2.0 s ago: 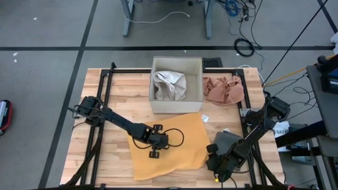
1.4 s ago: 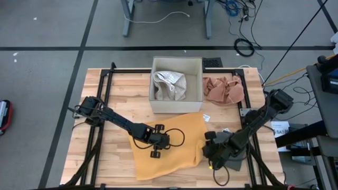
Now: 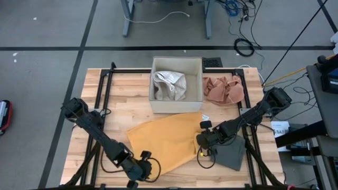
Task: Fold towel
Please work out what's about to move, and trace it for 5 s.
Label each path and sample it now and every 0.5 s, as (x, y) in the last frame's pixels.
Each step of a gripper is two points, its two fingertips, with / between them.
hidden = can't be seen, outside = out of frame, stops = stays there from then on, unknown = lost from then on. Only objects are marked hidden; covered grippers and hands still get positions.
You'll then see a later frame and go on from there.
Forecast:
orange towel: (166, 143) (166, 143) (166, 143) (167, 143) (169, 142) (172, 142) stops
robot's left gripper: (151, 174)/(149, 178) (153, 174)/(152, 178) (152, 164)/(151, 168) (149, 161)/(149, 161) (144, 151)/(144, 151) (146, 140)/(146, 140) (146, 135)/(146, 135) (149, 136)/(149, 136) stops
robot's right gripper: (202, 142)/(201, 139) (202, 143)/(201, 140) (202, 143)/(201, 140) (204, 146)/(203, 144) (206, 161)/(206, 160) (206, 161)/(205, 159) (205, 172)/(202, 165) (204, 176)/(201, 172) (203, 176)/(201, 171) (203, 173)/(201, 167) (203, 171)/(203, 171)

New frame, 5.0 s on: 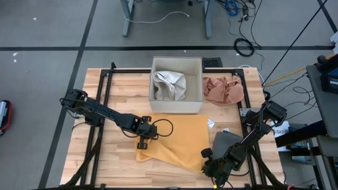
robot's left gripper: (151, 135)/(151, 135) (151, 135)/(151, 135) (151, 135)/(151, 135) (151, 135)/(151, 135) (154, 133)/(153, 137) (153, 143)/(152, 148) (151, 157)/(149, 161) (146, 154)/(145, 158) (142, 155)/(141, 159) (142, 152)/(141, 156) (143, 152)/(142, 156)
robot's right gripper: (203, 171)/(203, 171) (203, 173)/(201, 169) (204, 176)/(202, 171) (203, 172)/(203, 172) (204, 168)/(204, 168) (205, 159)/(205, 159) (203, 156)/(203, 156) stops

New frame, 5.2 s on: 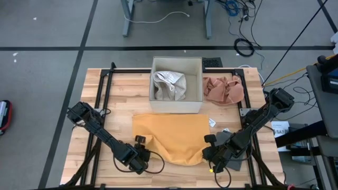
orange towel: (172, 139) (172, 139) (172, 138) (171, 142) (175, 148) (177, 133) (181, 125) (181, 146) (177, 148) (172, 147) (169, 152)
robot's left gripper: (144, 149)/(144, 153) (146, 151)/(145, 151) (146, 151)/(146, 151) (139, 157)/(139, 157) (140, 135)/(140, 135) (146, 109)/(146, 109) (144, 125)/(144, 125) (143, 155)/(143, 155) (137, 157)/(137, 157) (129, 150)/(129, 150) (135, 164)/(135, 165)
robot's right gripper: (203, 157)/(203, 157) (203, 156)/(203, 156) (204, 156)/(204, 156) (210, 160)/(210, 160) (227, 155)/(227, 155) (221, 125)/(221, 125) (228, 140)/(228, 140) (220, 169)/(220, 169) (210, 179)/(210, 179) (203, 175)/(203, 175) (213, 183)/(208, 178)

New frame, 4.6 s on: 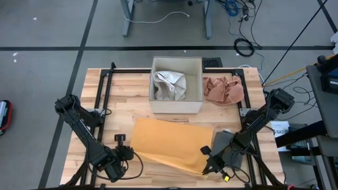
robot's left gripper: (129, 151)/(129, 151) (135, 166)/(135, 167) (124, 153)/(124, 154) (152, 146)/(152, 148) (162, 138)/(162, 140) (171, 139)/(171, 141) (179, 153)/(179, 155) (178, 166)/(178, 168) (178, 169)/(177, 170) (176, 174)/(175, 175) (176, 167)/(175, 168)
robot's right gripper: (203, 175)/(203, 175) (213, 183)/(208, 177) (210, 177)/(206, 172) (203, 169)/(200, 164) (198, 163)/(196, 158) (189, 159)/(186, 154) (185, 145)/(184, 139) (190, 146)/(189, 141) (191, 162)/(188, 157) (184, 143)/(183, 137) (186, 131)/(186, 125)

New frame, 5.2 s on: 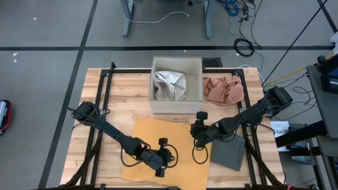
orange towel: (169, 153) (169, 153) (169, 153) (169, 153) (169, 153) (168, 152) (168, 148) (172, 144) stops
robot's left gripper: (175, 158)/(175, 159) (180, 160)/(180, 162) (188, 172)/(187, 173) (189, 171)/(188, 172) (189, 171)/(188, 172) (189, 171)/(188, 173) (190, 171)/(189, 173) (188, 161)/(188, 163) (185, 160)/(184, 161) (187, 158)/(186, 159) (192, 167)/(191, 168)
robot's right gripper: (190, 131)/(190, 126) (198, 149)/(196, 144) (208, 143)/(208, 138) (208, 139)/(208, 133) (206, 140)/(208, 133) (205, 137)/(205, 137) (198, 127)/(198, 127) (204, 118)/(204, 117) (203, 121)/(204, 114) (209, 139)/(207, 133) (214, 164)/(211, 157)

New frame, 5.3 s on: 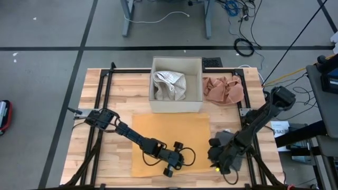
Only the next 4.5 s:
robot's left gripper: (184, 163)/(183, 164) (176, 165)/(175, 166) (191, 172)/(190, 173) (198, 171)/(195, 177) (202, 173)/(200, 180) (201, 174)/(199, 180) (200, 171)/(198, 177) (198, 173)/(197, 175) (197, 178)/(197, 179) (199, 185)/(199, 185)
robot's right gripper: (211, 166)/(208, 159) (206, 175)/(202, 168) (209, 160)/(207, 153) (205, 147)/(204, 140) (203, 134)/(204, 127) (200, 126)/(202, 120) (200, 127)/(202, 121) (199, 125)/(199, 124) (199, 125)/(199, 125) (207, 123)/(207, 123)

